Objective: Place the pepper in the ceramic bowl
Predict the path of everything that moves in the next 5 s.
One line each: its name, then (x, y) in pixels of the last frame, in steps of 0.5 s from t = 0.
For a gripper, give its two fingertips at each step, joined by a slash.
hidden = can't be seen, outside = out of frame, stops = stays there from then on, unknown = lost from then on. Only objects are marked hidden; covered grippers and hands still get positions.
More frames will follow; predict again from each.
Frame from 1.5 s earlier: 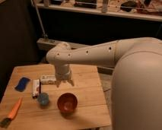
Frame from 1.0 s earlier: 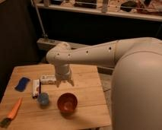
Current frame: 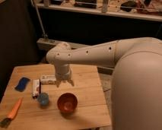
robot's right gripper: (58, 86)/(73, 84) (58, 86)/(73, 84) (55, 85)/(71, 83) (41, 87)/(57, 81) (24, 96)/(40, 85) (11, 106)/(26, 92) (9, 111)/(18, 94) (13, 109)/(12, 93) (15, 110)/(7, 97) (12, 115)/(2, 103) (11, 116)/(3, 104)

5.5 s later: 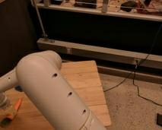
orange toy carrot with green top: (12, 114) (12, 114) (12, 114) (12, 114) (12, 114) (11, 112) (13, 110) (14, 100) (23, 89) (36, 89) (45, 92)
robot's right gripper: (13, 117)/(5, 106) (14, 118)/(6, 108) (15, 119)/(6, 110) (15, 119)/(7, 109) (16, 121)/(8, 111) (13, 118)/(11, 116) (11, 114)/(11, 113) (15, 99)/(15, 98) (24, 90)/(24, 89) (36, 90)/(36, 88) (45, 93)/(45, 92)

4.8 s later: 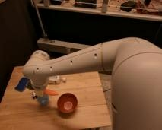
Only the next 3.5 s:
orange toy carrot with green top: (43, 91) (50, 93) (56, 94) (60, 95) (62, 94) (63, 89) (63, 88) (63, 88)
red-brown ceramic bowl: (67, 103) (67, 103) (67, 103) (67, 103) (66, 101) (63, 95) stops
robot's right gripper: (41, 91)/(42, 90) (48, 94)/(48, 93) (54, 97)/(56, 90) (57, 104)/(63, 89) (60, 102)/(65, 88) (60, 95)/(65, 81) (62, 89)/(70, 76) (67, 83)/(78, 73)

